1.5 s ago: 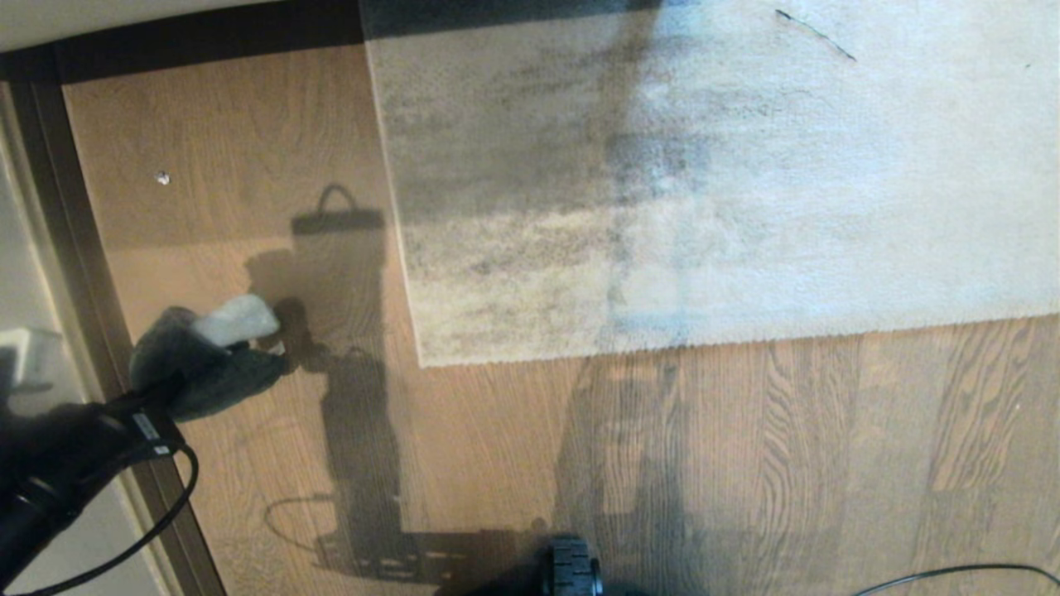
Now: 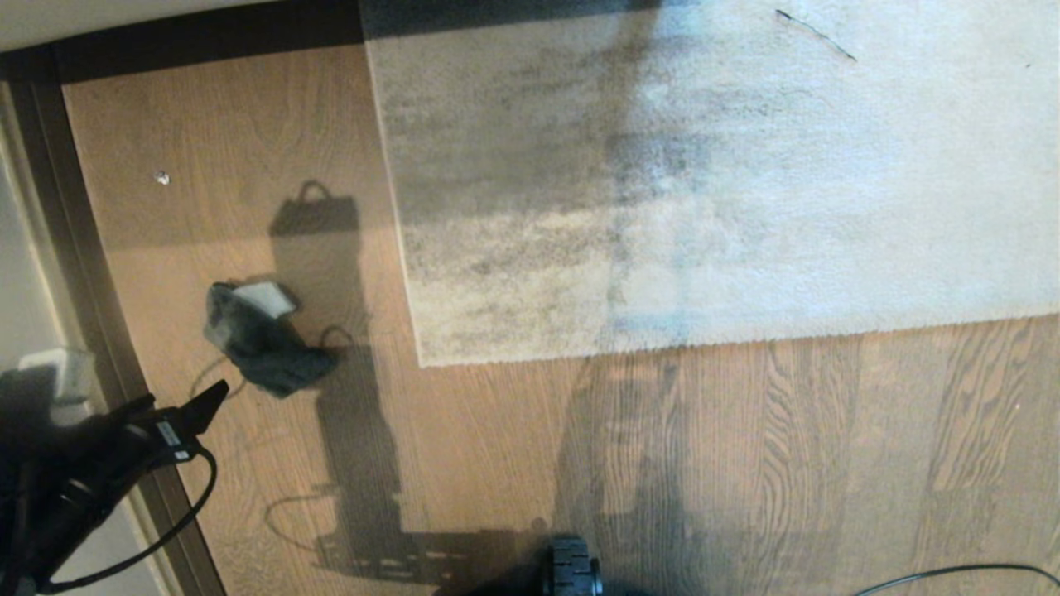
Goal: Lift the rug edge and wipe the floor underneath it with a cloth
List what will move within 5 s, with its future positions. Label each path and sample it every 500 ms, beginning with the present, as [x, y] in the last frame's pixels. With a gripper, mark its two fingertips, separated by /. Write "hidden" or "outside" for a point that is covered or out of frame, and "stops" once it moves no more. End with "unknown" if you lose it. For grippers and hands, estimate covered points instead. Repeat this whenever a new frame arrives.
robot's left gripper: [148, 404]/[222, 385] [59, 396]/[166, 369] [4, 442]/[94, 416] outside/[4, 544] outside outside outside outside stops

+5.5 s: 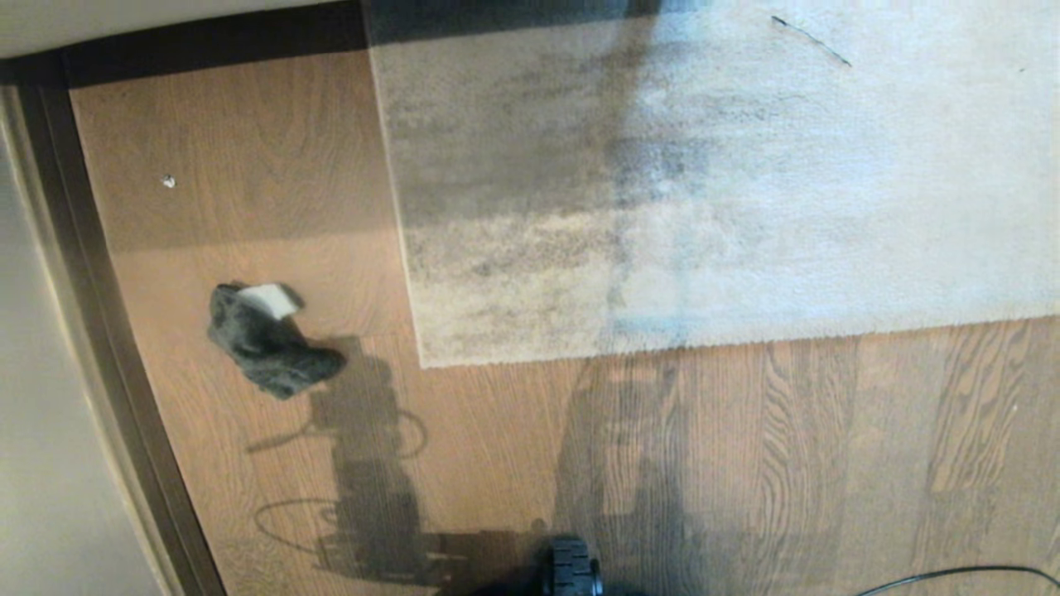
dark grey cloth with white tag: [270, 341] [291, 356] [311, 371] [325, 389] [340, 407] [349, 426] [358, 446] [364, 467] [368, 489] [372, 512] [375, 536]

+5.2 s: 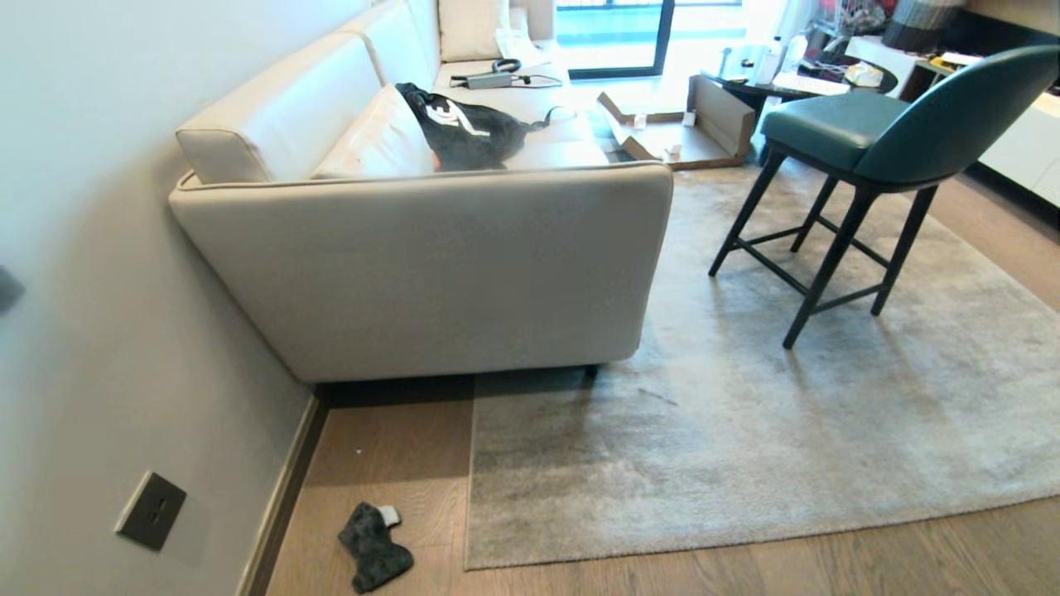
dark grey cloth with white tag: [376, 546] [376, 559] [376, 563] [376, 565] [376, 565] [376, 565] [376, 565] [376, 565] [376, 565] [380, 570] [386, 579]

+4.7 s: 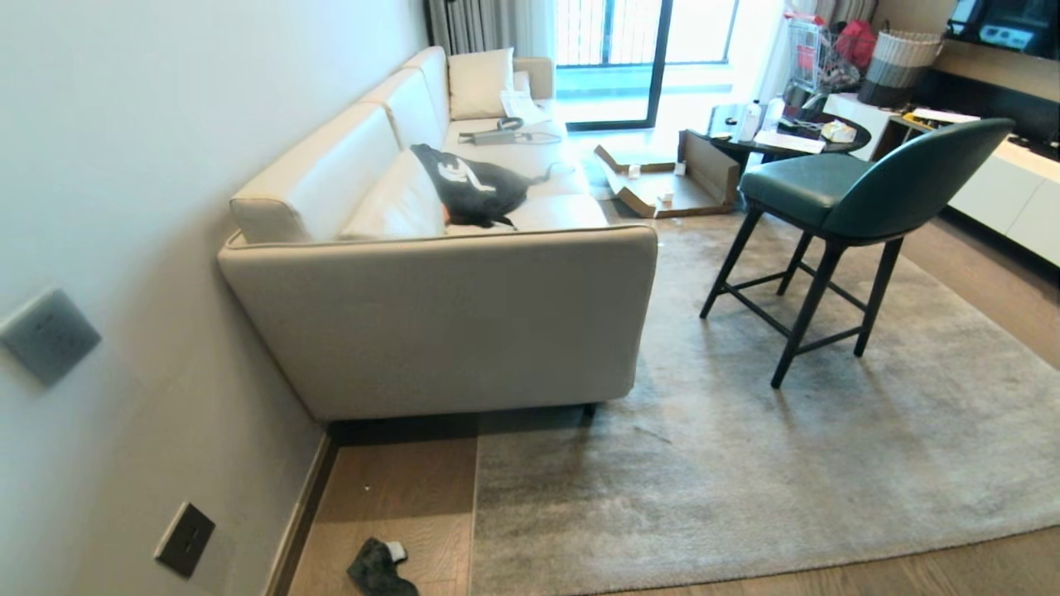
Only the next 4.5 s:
dark grey cloth with white tag: [383, 573] [388, 581] [394, 586] [399, 590] [404, 592] stops

